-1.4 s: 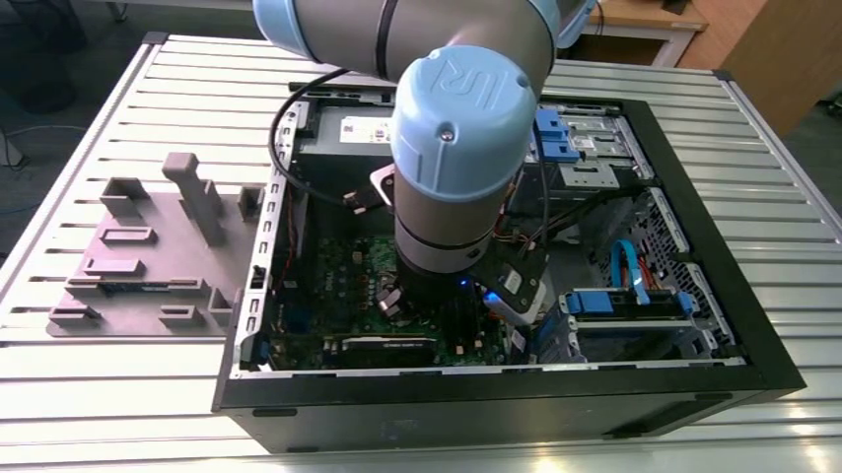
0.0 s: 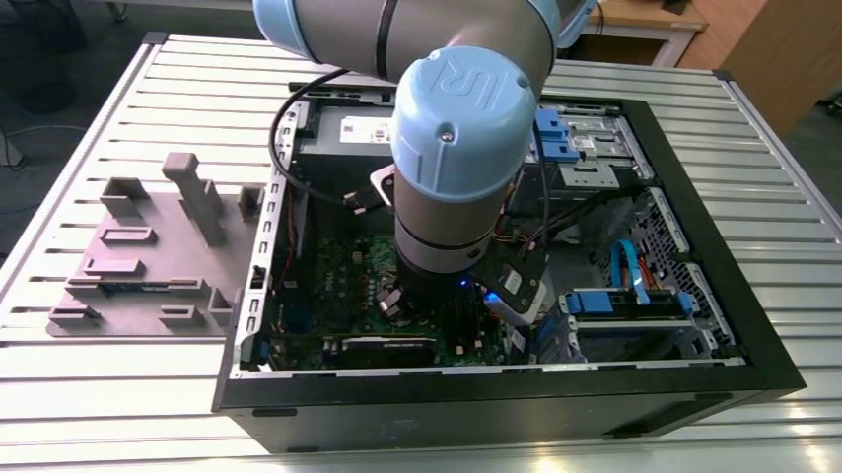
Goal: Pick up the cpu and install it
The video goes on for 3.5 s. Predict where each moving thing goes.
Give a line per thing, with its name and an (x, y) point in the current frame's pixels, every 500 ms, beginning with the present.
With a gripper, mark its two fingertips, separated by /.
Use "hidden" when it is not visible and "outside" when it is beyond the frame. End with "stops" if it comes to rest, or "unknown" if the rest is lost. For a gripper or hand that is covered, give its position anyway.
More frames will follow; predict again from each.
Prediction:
gripper: (436, 316)/(436, 316) (436, 316)/(436, 316) (437, 315)/(436, 315) (437, 310)/(437, 310) (437, 304)/(437, 305) (437, 303)/(436, 304) (437, 301)/(436, 301) (432, 293)/(432, 294)

